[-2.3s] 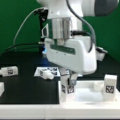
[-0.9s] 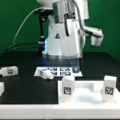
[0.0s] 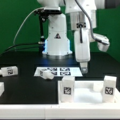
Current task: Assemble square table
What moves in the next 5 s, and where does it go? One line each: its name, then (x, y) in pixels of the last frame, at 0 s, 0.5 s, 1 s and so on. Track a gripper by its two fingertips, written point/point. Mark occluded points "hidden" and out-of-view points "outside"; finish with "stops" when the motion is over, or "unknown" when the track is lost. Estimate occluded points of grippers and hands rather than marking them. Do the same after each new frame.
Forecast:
white square tabletop: (90, 95) (90, 95) (90, 95) (90, 95) (88, 94) (81, 92) (72, 89) (70, 87) (71, 83) (66, 80) (68, 80)
white table leg: (68, 90) (68, 90) (68, 90) (68, 90) (66, 90) (66, 90) (74, 86) (88, 80) (91, 73) (89, 66) (91, 65)
white table leg: (109, 90) (109, 90) (109, 90) (109, 90) (108, 90) (103, 86) (97, 77) (91, 70) (80, 65) (65, 61) hidden
gripper: (85, 66)/(85, 72) (85, 67)/(85, 73) (81, 80)/(81, 86) (81, 84)/(81, 89) (81, 86)/(82, 87) (64, 79)/(65, 80) (58, 80)/(59, 81) (49, 84)/(50, 84) (45, 83)/(46, 83) (43, 84)/(45, 84) (61, 86)/(62, 85)

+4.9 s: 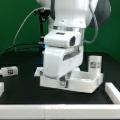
white square tabletop: (71, 80) (67, 80) (80, 84) (90, 90) (90, 93) (90, 93) (90, 94) stops
white table leg: (95, 66) (82, 65) hidden hidden hidden hidden hidden hidden (99, 76) stops
white table leg: hidden hidden (57, 69) (64, 72) (66, 73) (66, 74) (66, 74) stops
gripper: (63, 86)/(64, 85) (64, 86)/(64, 85) (78, 90)/(77, 89) (93, 97)/(92, 96) (90, 100)/(90, 99) (90, 102)/(89, 101) (89, 102)/(89, 101) (85, 94)/(83, 87) (77, 91)/(83, 84) (42, 64)/(59, 61) (39, 67)/(56, 64)

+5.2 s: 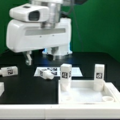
white square tabletop: (90, 95) (90, 95) (90, 95) (90, 95) (90, 95) (90, 95) (90, 95) (82, 93) (77, 92) stops
white table leg: (99, 76) (99, 76) (99, 76) (99, 76) (99, 76) (99, 76) (99, 76) (98, 75) (97, 74) stops
white table leg: (66, 75) (66, 75) (66, 75) (66, 75) (66, 75) (66, 75) (66, 75) (66, 73) (65, 71) stops
white table leg: (45, 73) (45, 73) (45, 73) (45, 73) (46, 74) (43, 73) (38, 71) (37, 72) (33, 75) (25, 78) (23, 80)
gripper: (30, 64)/(47, 60) (27, 62)/(43, 59) (33, 70)/(48, 66) (36, 70)/(51, 66) (38, 77)/(52, 73) (42, 76)/(48, 74) (40, 73)/(42, 70) (45, 73)/(42, 69) (41, 73)/(36, 69) (32, 76)/(26, 72) (34, 78)/(21, 70)

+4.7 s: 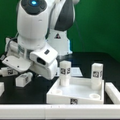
gripper: (32, 76)/(26, 72) (31, 73)/(18, 64) (28, 72)/(20, 61) (16, 72)/(20, 60) (14, 72)/(24, 61) (7, 70)/(25, 66) (11, 71)/(30, 69) (11, 73)/(30, 72) (12, 75)/(30, 75) (11, 77)/(29, 79) (15, 79)/(27, 80)

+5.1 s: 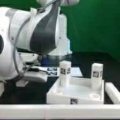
white table leg: (23, 80) (23, 71) (30, 64) (46, 61) (62, 66) (83, 70) (88, 72) (93, 75) (96, 78) (96, 82) (98, 85)
gripper: (17, 79)/(25, 79) (19, 68)/(28, 68) (18, 66)/(27, 66) (32, 55)/(42, 56) (64, 59)/(73, 59) (73, 61)/(83, 61) (85, 60)/(95, 59) (91, 63)/(101, 63) (90, 68)/(101, 68) (91, 72)/(101, 72) (93, 76)/(103, 76)

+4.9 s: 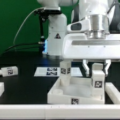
white square tabletop: (78, 92) (78, 92) (78, 92) (77, 92) (77, 92) (81, 93) (85, 94) (87, 95) stops
white table leg: (65, 71) (66, 71) (66, 71) (66, 71) (66, 71) (66, 73) (64, 75) stops
white table leg: (98, 85) (99, 85) (98, 85) (97, 84) (96, 84) (100, 85) (105, 86) (107, 87) stops
gripper: (92, 76)/(103, 76) (89, 76)/(106, 76) (88, 74)/(112, 75) (88, 77)/(107, 79) (92, 77)/(103, 79) (96, 79)/(105, 81) (104, 79)/(109, 82) (104, 79)/(110, 83) (100, 79)/outside (97, 81)/outside (102, 82)/(113, 84)

